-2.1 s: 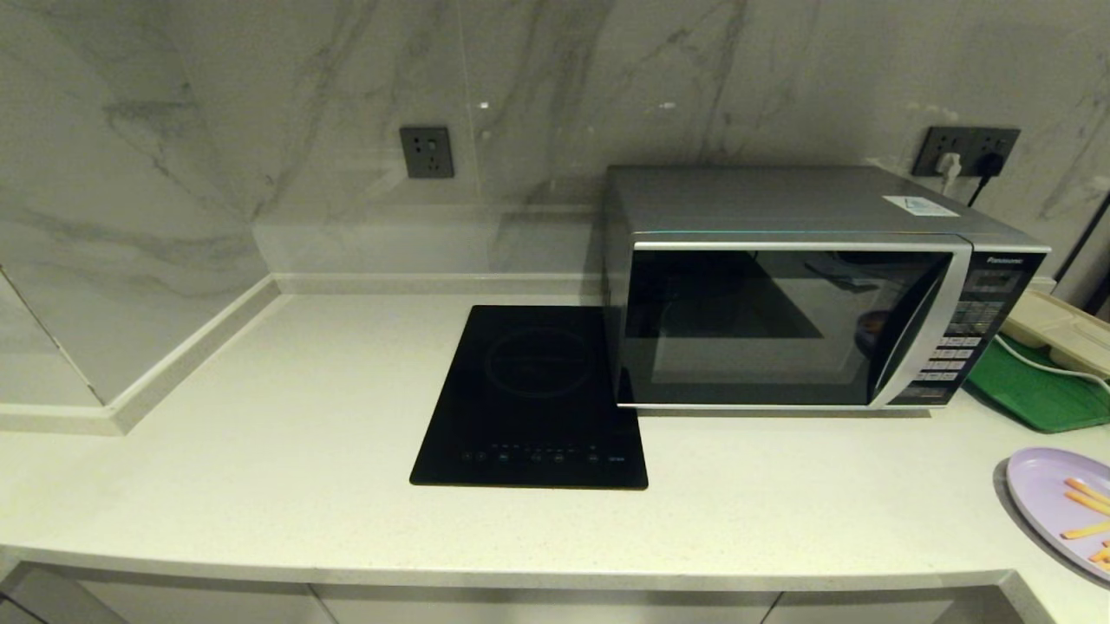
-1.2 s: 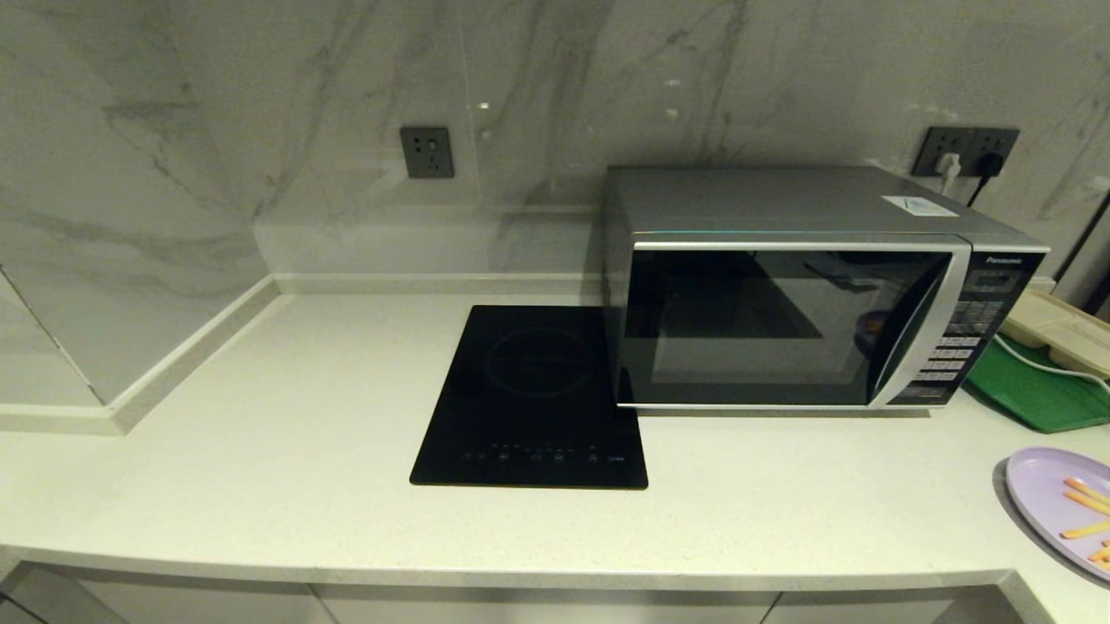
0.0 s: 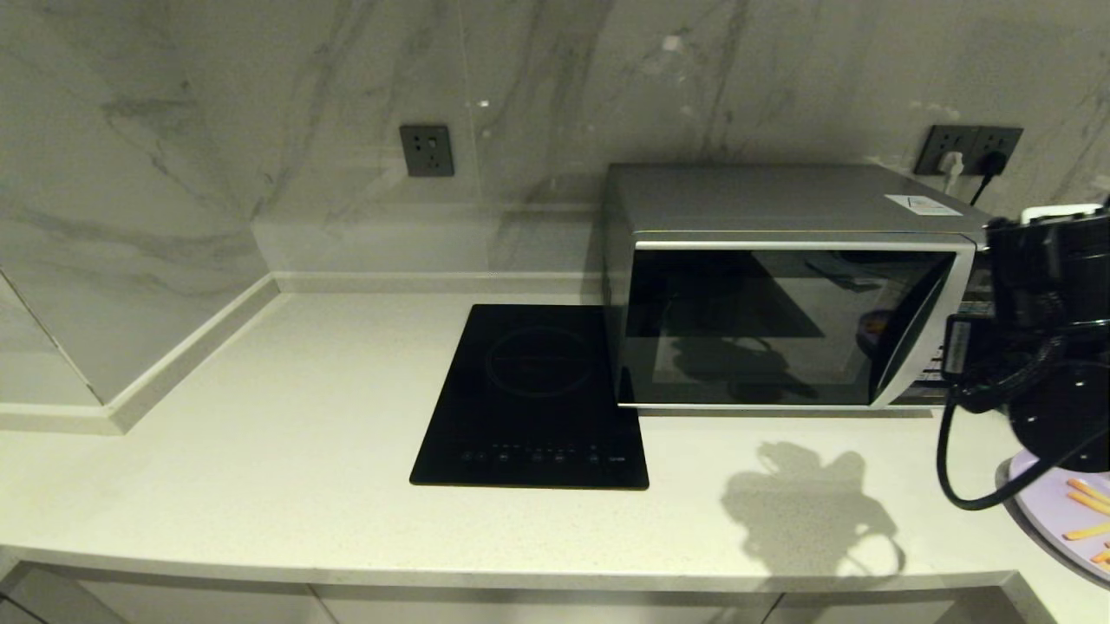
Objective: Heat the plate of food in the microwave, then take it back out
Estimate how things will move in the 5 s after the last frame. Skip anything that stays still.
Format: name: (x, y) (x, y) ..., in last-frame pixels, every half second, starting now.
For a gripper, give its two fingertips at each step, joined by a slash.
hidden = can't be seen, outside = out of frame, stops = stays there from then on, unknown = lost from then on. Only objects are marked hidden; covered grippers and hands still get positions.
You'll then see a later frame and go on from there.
robot's right gripper: (1005, 325)/(1008, 326) (930, 345)/(933, 345) (922, 342)/(925, 343) (917, 339)/(919, 339) (882, 342)/(941, 351) (876, 338)/(954, 352) (883, 333)/(966, 350) (901, 330)/(984, 348) (913, 326)/(997, 346) (920, 333)/(1009, 356) (931, 341)/(1023, 368)

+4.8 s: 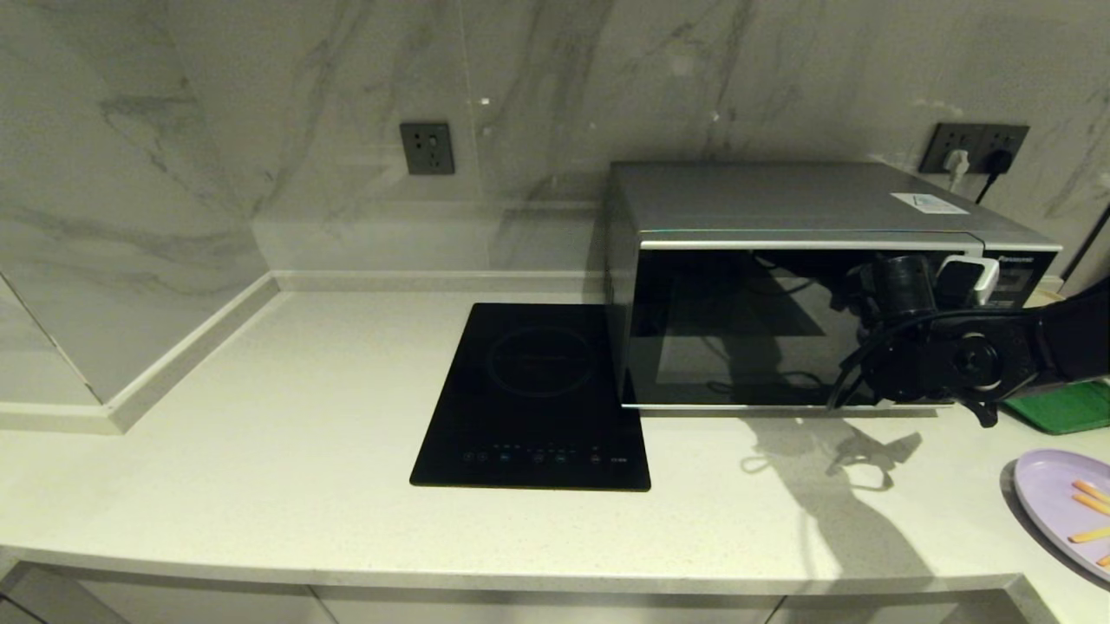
microwave door: (786, 324) (791, 326) (801, 336) (803, 338) (803, 338) (803, 338) (803, 338) (803, 338) (803, 338) (804, 338) (815, 348)
robot's right gripper: (927, 339)/(1017, 364) (940, 344)/(1034, 372) (948, 346)/(1050, 375) (902, 357)/(1009, 384) (949, 366)/(1029, 390) (1075, 297)/(1078, 298) (963, 200)/(966, 202) (929, 224)/(931, 225) (916, 229)/(918, 230) (904, 232)/(906, 233) (916, 255)/(918, 255)

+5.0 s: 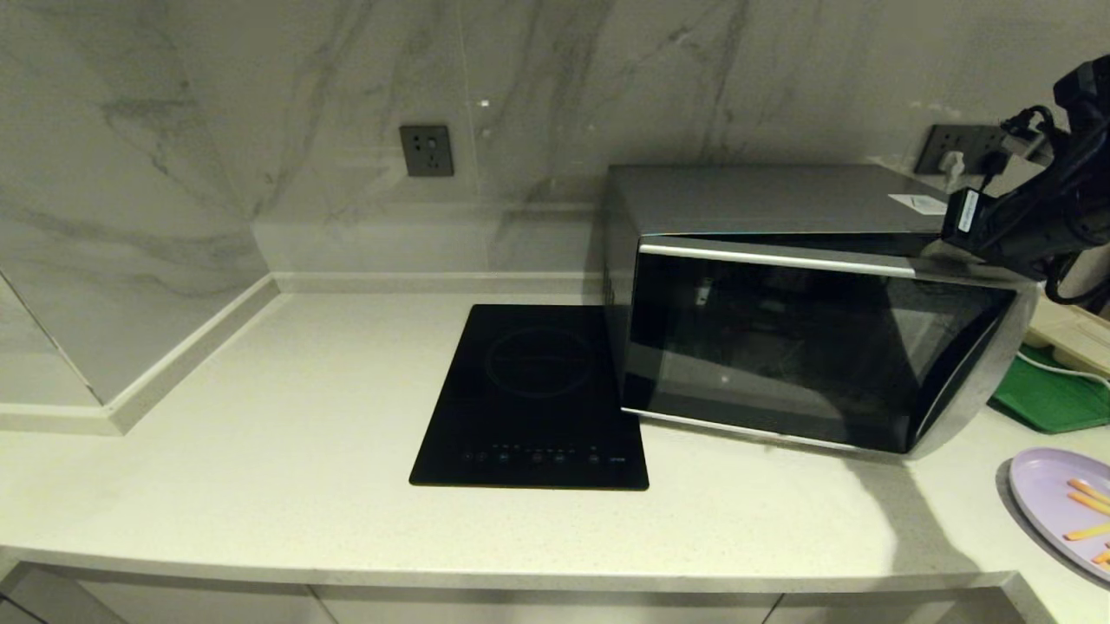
microwave door: (815, 348) (838, 371) (852, 388) (853, 396) (853, 409) (812, 440) (735, 465) (692, 467) (663, 468) (664, 468) (676, 468)
robot's right gripper: (916, 255)/(918, 255) (947, 272)/(950, 273) (990, 302)/(992, 303) (995, 300)/(998, 301) (978, 333)/(980, 333) (918, 401)/(919, 400) (881, 468)/(882, 467) (744, 458)/(746, 456) (684, 463)/(686, 461) (687, 464)/(689, 462) (866, 445)/(869, 445)

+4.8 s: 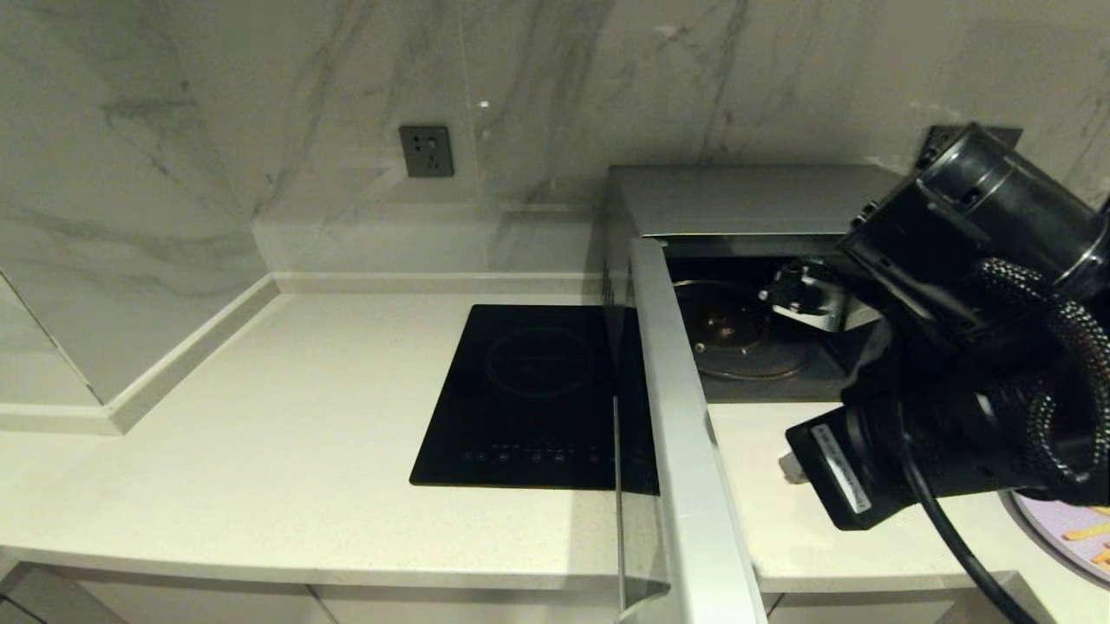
purple plate of fries: (1096, 515) (1096, 515) (1096, 515) (1096, 515) (1096, 515) (1096, 515) (1096, 515) (1096, 515) (1100, 519) (1106, 527) (1108, 534)
robot's right gripper: (779, 463)/(782, 462) (978, 421)/(981, 422) outside outside outside outside outside outside outside outside outside

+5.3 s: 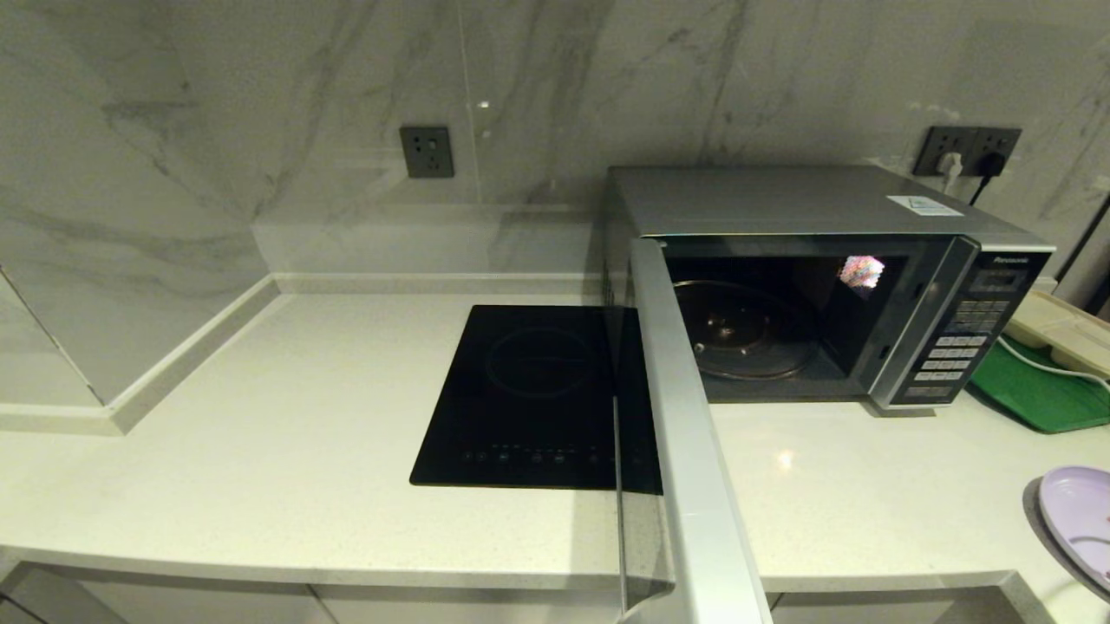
purple plate of fries: (1108, 537) (1092, 534) (1022, 513) (908, 453) (843, 414) (803, 385) (762, 356) (744, 343) (734, 335) (727, 329) (723, 325)
robot's right gripper: outside outside outside (993, 499)/(995, 501) (919, 427)/(921, 429) (850, 400)/(851, 401) (813, 382)/(815, 384) (792, 370)/(794, 372) (781, 361)/(782, 363) (774, 357)/(775, 359) (773, 351)/(774, 353)

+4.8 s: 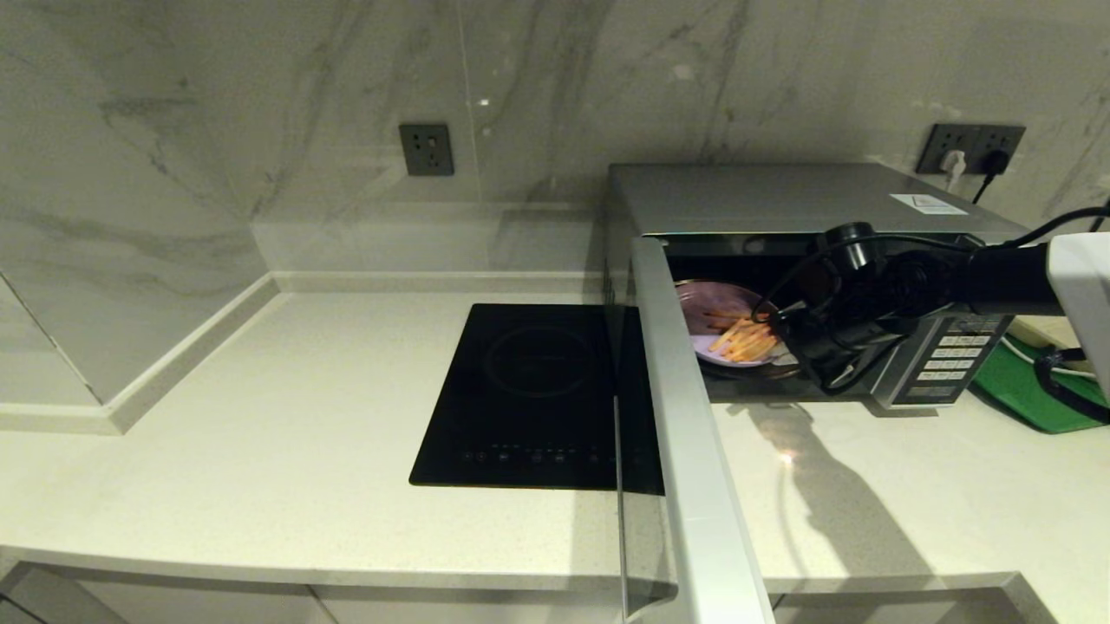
robot's right gripper: (772, 352)/(773, 353) (773, 355)/(774, 356) (766, 344)/(785, 369) (771, 308)/(802, 352) (787, 332)/(828, 384) (813, 355)/(837, 383) (863, 368)/(865, 369) (863, 336)/(866, 337) (765, 347)/(768, 347) (707, 359)/(710, 358) (644, 408)/(647, 408)

